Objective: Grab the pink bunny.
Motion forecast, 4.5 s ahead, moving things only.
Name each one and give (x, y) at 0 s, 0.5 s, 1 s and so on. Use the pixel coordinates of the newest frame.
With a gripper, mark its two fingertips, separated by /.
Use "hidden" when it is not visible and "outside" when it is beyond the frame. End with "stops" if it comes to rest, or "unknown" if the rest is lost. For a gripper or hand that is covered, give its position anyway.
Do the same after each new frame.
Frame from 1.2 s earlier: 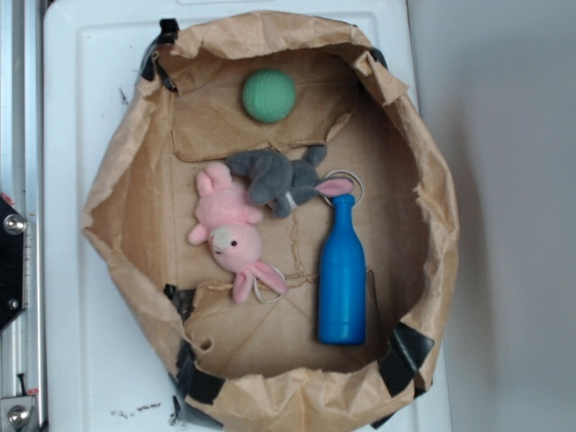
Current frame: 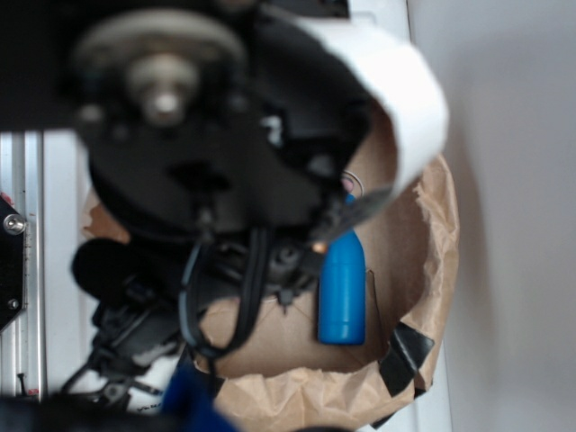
pink plush bunny: hidden hidden (230, 229) (230, 229) (230, 229) (229, 231) (227, 236) (223, 239) (210, 228) (186, 171)
black robot gripper: (184, 243)/(279, 180) (193, 247)/(284, 186) (212, 257)/(284, 212) (209, 268)/(276, 223) (206, 279)/(268, 234) (210, 283)/(262, 245) (218, 283)/(256, 257) (225, 282)/(252, 264) (224, 259)/(250, 243) (230, 194)/(255, 178)

